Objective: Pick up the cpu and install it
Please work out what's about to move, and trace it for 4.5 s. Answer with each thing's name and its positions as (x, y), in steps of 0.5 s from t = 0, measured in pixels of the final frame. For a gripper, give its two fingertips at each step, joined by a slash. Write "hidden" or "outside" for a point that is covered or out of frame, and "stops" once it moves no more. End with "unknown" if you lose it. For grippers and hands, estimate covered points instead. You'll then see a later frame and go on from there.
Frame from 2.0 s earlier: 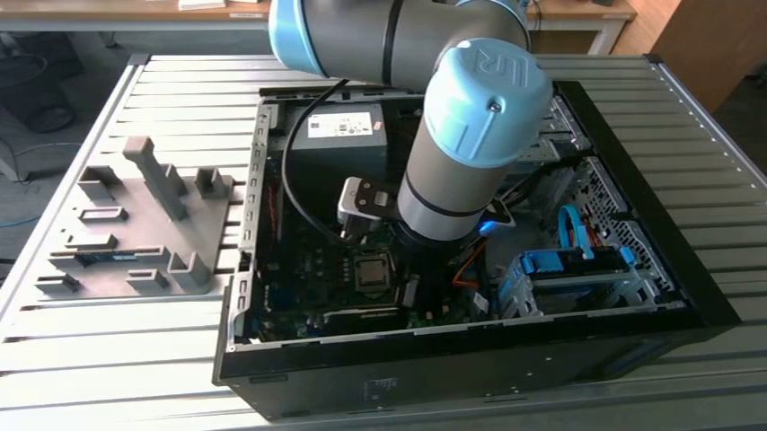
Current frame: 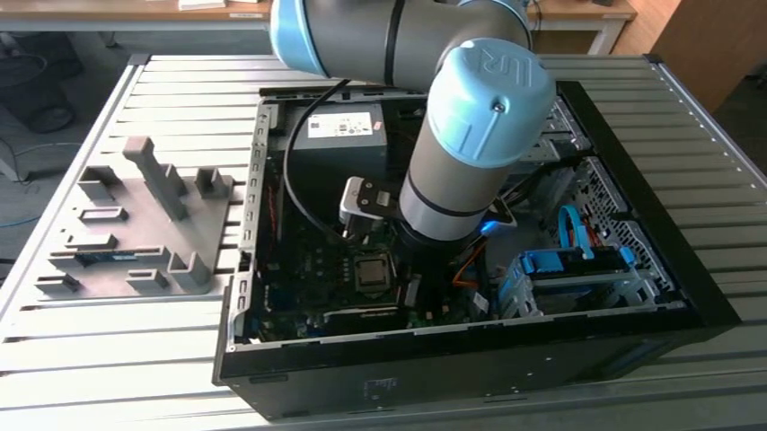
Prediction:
gripper: (406, 288)/(406, 289) (404, 289)/(404, 289) (404, 288)/(404, 288) (404, 284)/(404, 284) (403, 278)/(403, 278) (392, 269)/(392, 269) (388, 267)/(388, 267) (388, 258)/(388, 258) (389, 251)/(389, 251) (389, 251)/(389, 251)

